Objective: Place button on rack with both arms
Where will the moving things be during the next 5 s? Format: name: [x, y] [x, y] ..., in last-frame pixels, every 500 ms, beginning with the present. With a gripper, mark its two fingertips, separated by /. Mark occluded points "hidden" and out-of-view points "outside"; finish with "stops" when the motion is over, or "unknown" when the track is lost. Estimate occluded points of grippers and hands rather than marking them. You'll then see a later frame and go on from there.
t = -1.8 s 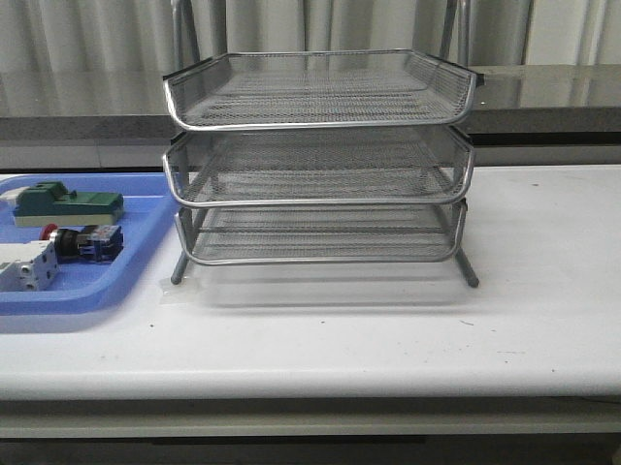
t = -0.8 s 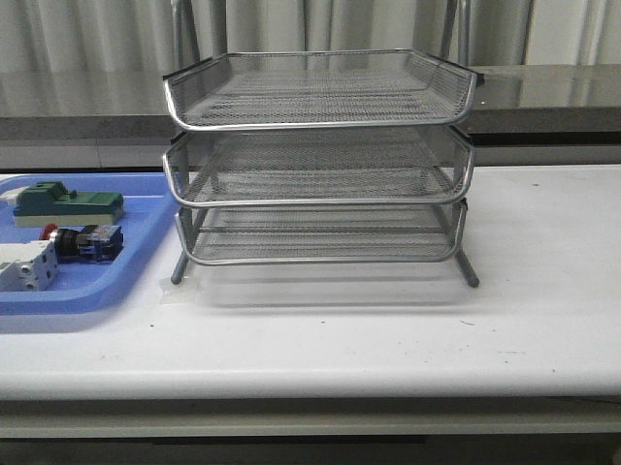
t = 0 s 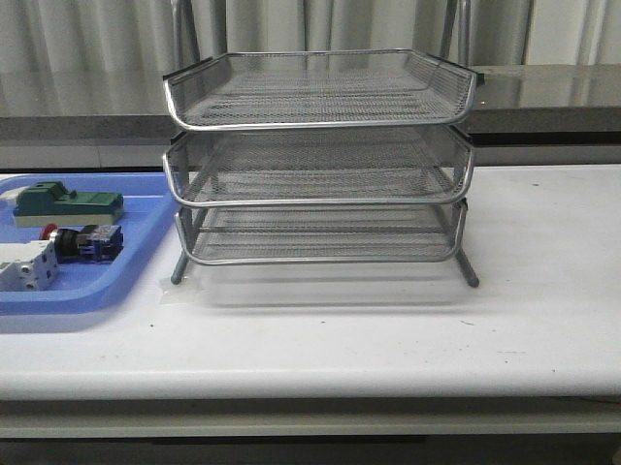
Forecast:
silver mesh rack tray: [319, 167] [319, 167] [319, 167] [319, 167] [319, 167] [319, 167] [319, 167] [319, 167] [319, 167] [317, 166] [317, 184]
robot's right gripper: outside outside [568, 189]/[607, 214] [514, 183]/[550, 208] [511, 175]/[545, 200] [472, 147]/[501, 174] [457, 197]/[485, 223] [440, 178]/[467, 203] [414, 190]/[438, 215] [415, 196]/[432, 214] [433, 258]/[452, 278]

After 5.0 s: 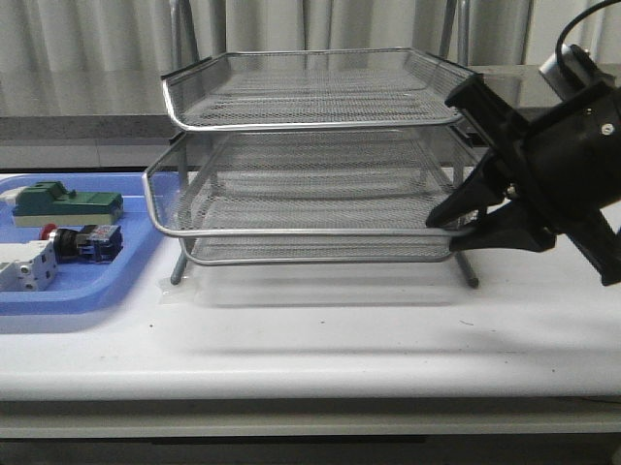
silver mesh rack tray: [317, 184] [325, 221] stops
robot's right gripper: [433, 258]/[452, 278] [489, 330]/[510, 352] [517, 332]/[582, 367] outside outside outside outside stops

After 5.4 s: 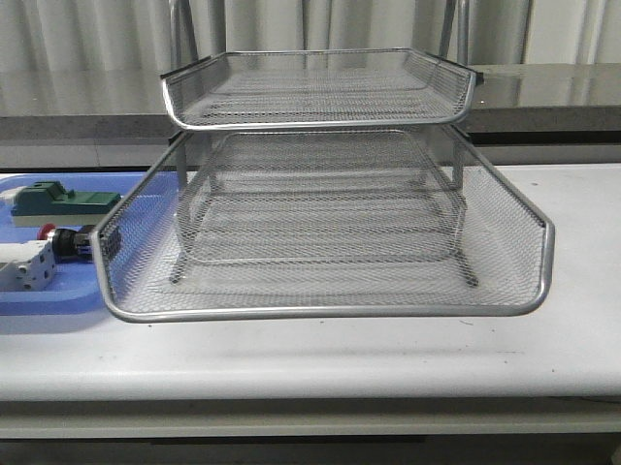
red push button switch: [82, 243] [82, 243] [82, 243] [82, 243] [82, 243] [79, 240] [74, 212] [66, 81] [113, 0] [220, 66] [267, 156]
robot's left gripper: outside outside [14, 139]/[49, 155] [90, 193]/[98, 222] [95, 237]/[97, 268] [99, 254]/[100, 281] [99, 238]/[99, 255] [84, 85]/[91, 100] outside [275, 84]/[281, 100] [310, 200]/[318, 218]

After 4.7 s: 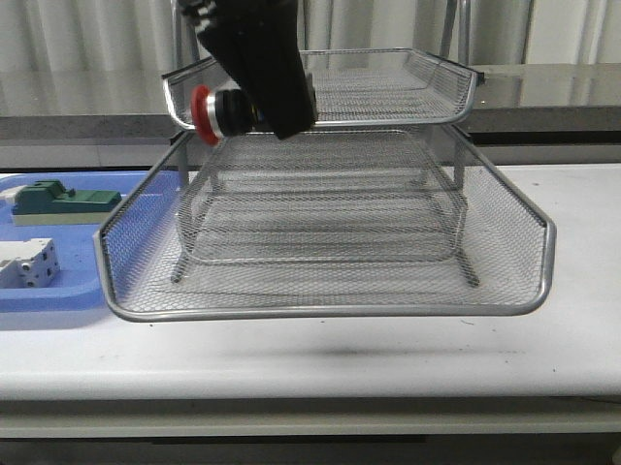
red push button switch: [254, 110] [276, 186] [282, 203] [288, 220] stops
robot's left gripper: [290, 130]/[297, 147] [310, 208]/[319, 226] [309, 198]/[324, 229] [253, 75]/[276, 95] outside outside outside outside outside outside outside

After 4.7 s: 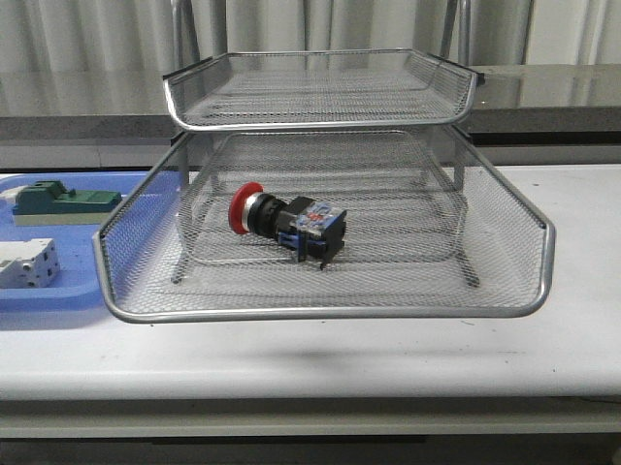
red push button switch: [289, 224] [289, 224] [289, 224] [289, 224] [289, 216] [293, 171] [294, 158] stops
silver mesh rack tray: [323, 225] [323, 225] [323, 225] [323, 225] [322, 218] [319, 179] [320, 167] stops
robot's right gripper: outside outside [557, 364]/[557, 364] [423, 403]/[423, 403] [393, 362]/[393, 362] [357, 257]/[357, 257] [381, 229]/[381, 229] [459, 115]/[459, 115] outside outside outside

